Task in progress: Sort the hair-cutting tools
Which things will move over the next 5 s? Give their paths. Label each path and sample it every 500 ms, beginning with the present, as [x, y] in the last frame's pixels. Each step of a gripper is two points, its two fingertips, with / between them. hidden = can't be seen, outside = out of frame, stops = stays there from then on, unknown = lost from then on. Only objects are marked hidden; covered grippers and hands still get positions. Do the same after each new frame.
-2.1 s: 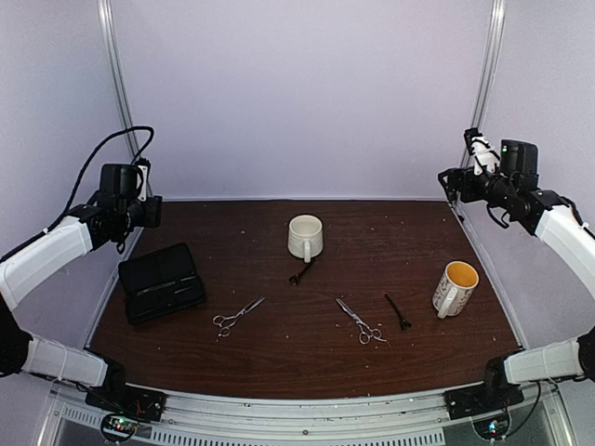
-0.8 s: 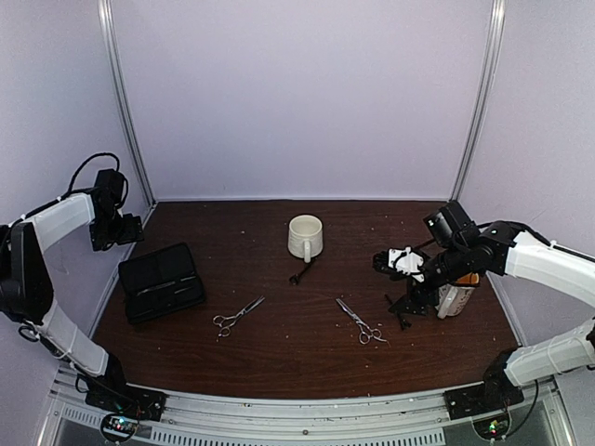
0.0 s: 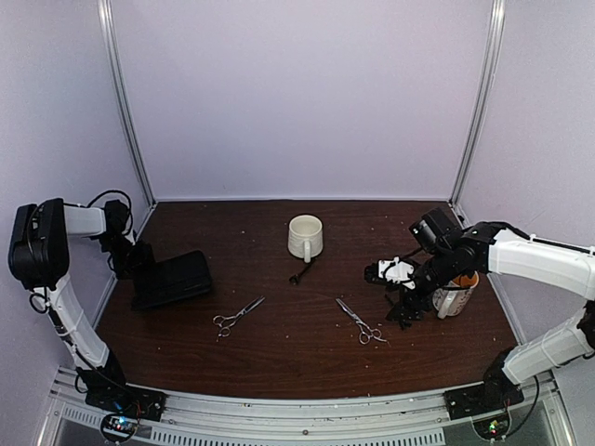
black zip case: [170, 280] [199, 291] [205, 293] stops
silver thinning scissors: [361, 322] [361, 322] [361, 322] [358, 319] [357, 317] [357, 316] [357, 316] [357, 316] [358, 316] [359, 314] [361, 305]
left gripper: [144, 269]/[142, 274] [172, 263]/[169, 269] [181, 230]/[183, 242] [179, 205]/[179, 216] [182, 206]/[181, 216] [185, 216]/[184, 226] [185, 218]/[184, 228] [186, 218]/[185, 229] [184, 222]/[184, 233] [179, 236]/[180, 246] [176, 253]/[177, 264]
right gripper: [387, 319]/[408, 324] [388, 316]/[408, 321] [380, 332]/[400, 335] [380, 322]/[396, 325] [380, 316]/[395, 319] [377, 320]/[391, 322] [374, 319]/[388, 321] [372, 322]/[385, 324] [370, 321]/[379, 324] [370, 313]/[375, 317] [371, 304]/[376, 308]

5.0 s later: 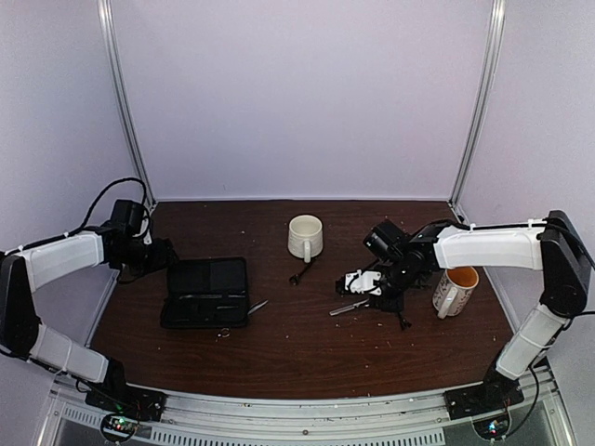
black zip case: [205, 293] [205, 293] [205, 292] [205, 292] [205, 282] [227, 267] [263, 287] [293, 318] [312, 334] [323, 342] [325, 343]
silver thinning scissors: [361, 304] [359, 298] [359, 295] [359, 295] [359, 295] [360, 277] [363, 264] [364, 276] [360, 297] [357, 307] [343, 314]
left gripper: [176, 255]/[177, 265] [172, 265]/[172, 276] [172, 270]/[171, 279] [174, 270]/[173, 275] [169, 252]/[168, 256] [183, 239]/[182, 244] [216, 260]/[215, 265] [246, 291]/[245, 296] [265, 309]/[264, 314] [275, 319]/[274, 324] [278, 322]/[277, 326]
right gripper: [371, 304]/[377, 308] [369, 298]/[375, 302] [368, 295]/[374, 299] [368, 295]/[374, 298] [368, 295]/[374, 298] [369, 278]/[375, 282] [372, 266]/[378, 270] [372, 278]/[377, 281] [367, 300]/[372, 303] [361, 311]/[366, 314] [346, 317]/[351, 320]

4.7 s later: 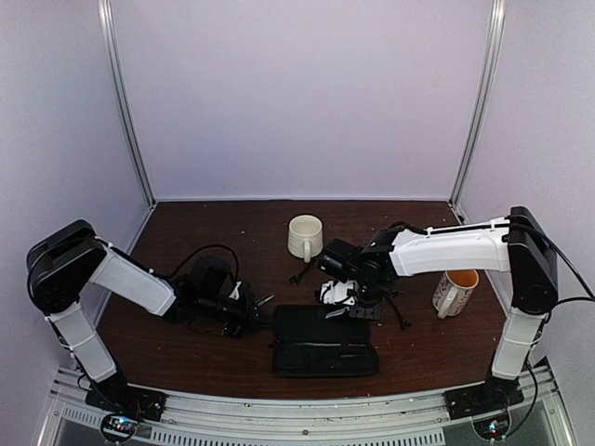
silver thinning scissors: [355, 308] [332, 320] [322, 325] [323, 322] [323, 319] [330, 321] stops
left gripper: [276, 321]/[275, 325] [280, 322]/[279, 327] [280, 324]/[279, 329] [281, 324]/[280, 329] [280, 322]/[279, 330] [283, 293]/[274, 302] [236, 303]/[224, 308] [223, 306]/[208, 310] [229, 310]/[214, 315] [234, 314]/[221, 318] [234, 314]/[228, 317]
right gripper: [357, 312]/[363, 315] [336, 321]/[341, 324] [326, 324]/[331, 327] [324, 323]/[331, 326] [318, 319]/[337, 327] [333, 306]/[355, 314] [354, 311]/[375, 316] [358, 311]/[379, 316] stops

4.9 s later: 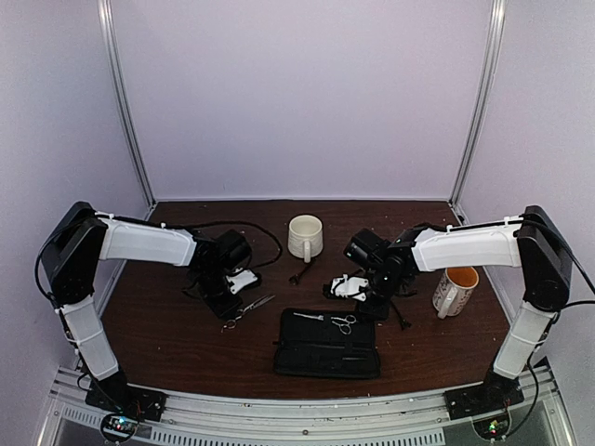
silver thinning scissors: [330, 321] [330, 321] [330, 321] [329, 320] [322, 321] [315, 320] stops
silver pointed scissors: [244, 311] [243, 302] [247, 297] [255, 300] [265, 310] [268, 325] [265, 332] [268, 328] [267, 332] [283, 330] [300, 328]
left gripper: [234, 316]/[229, 319] [231, 305]/[225, 308] [233, 300]/[227, 303] [240, 303]/[234, 305] [251, 310]/[245, 312] [255, 322]/[249, 323] [253, 328]/[247, 328] [256, 324]/[250, 325] [257, 328]/[250, 329] [272, 326]/[265, 327] [288, 325]/[281, 325]
right gripper: [356, 316]/[377, 321] [360, 311]/[380, 316] [372, 358]/[384, 349] [373, 375]/[380, 362] [374, 371]/[377, 363] stops

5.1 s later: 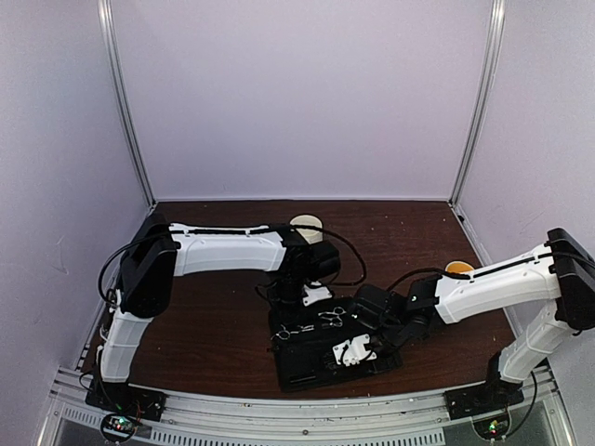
left gripper: [292, 324]/[285, 325] [297, 321]/[291, 322] [298, 318]/[286, 320] [299, 303]/[278, 308] [268, 294]/[254, 298] [280, 292]/[267, 296] [282, 297]/[268, 302] [274, 316]/[257, 322] [276, 335]/[260, 339] [278, 349]/[268, 353] [280, 362]/[274, 365]
right gripper: [373, 367]/[375, 361] [373, 367]/[375, 361] [372, 368]/[376, 357] [380, 340]/[397, 337] [379, 315]/[403, 317] [390, 305]/[409, 308] [403, 326]/[422, 327] [401, 327]/[413, 330] [400, 324]/[405, 325] [407, 320]/[413, 321] [414, 318]/[419, 318]

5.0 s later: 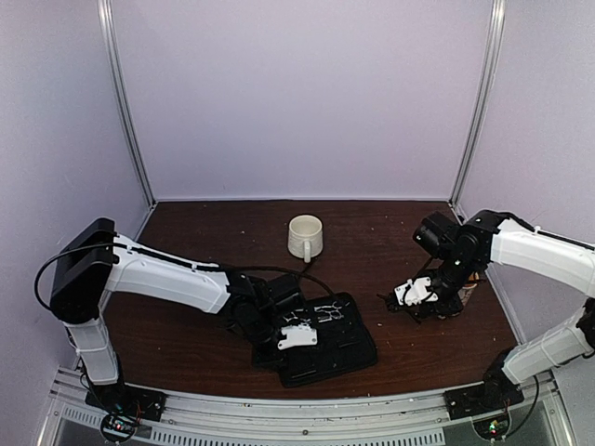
black hair clip: [400, 308] [395, 337] [379, 339] [366, 344] [355, 349] [369, 349] [357, 354] [346, 358] [339, 359] stops
right gripper: [414, 317]/[419, 317] [411, 336]/[415, 338] [394, 335]/[398, 338] [380, 339]/[384, 342] [371, 344]/[374, 347] [384, 343]/[388, 346] [372, 348]/[376, 351] [361, 352]/[364, 355] [354, 353]/[358, 356] stops

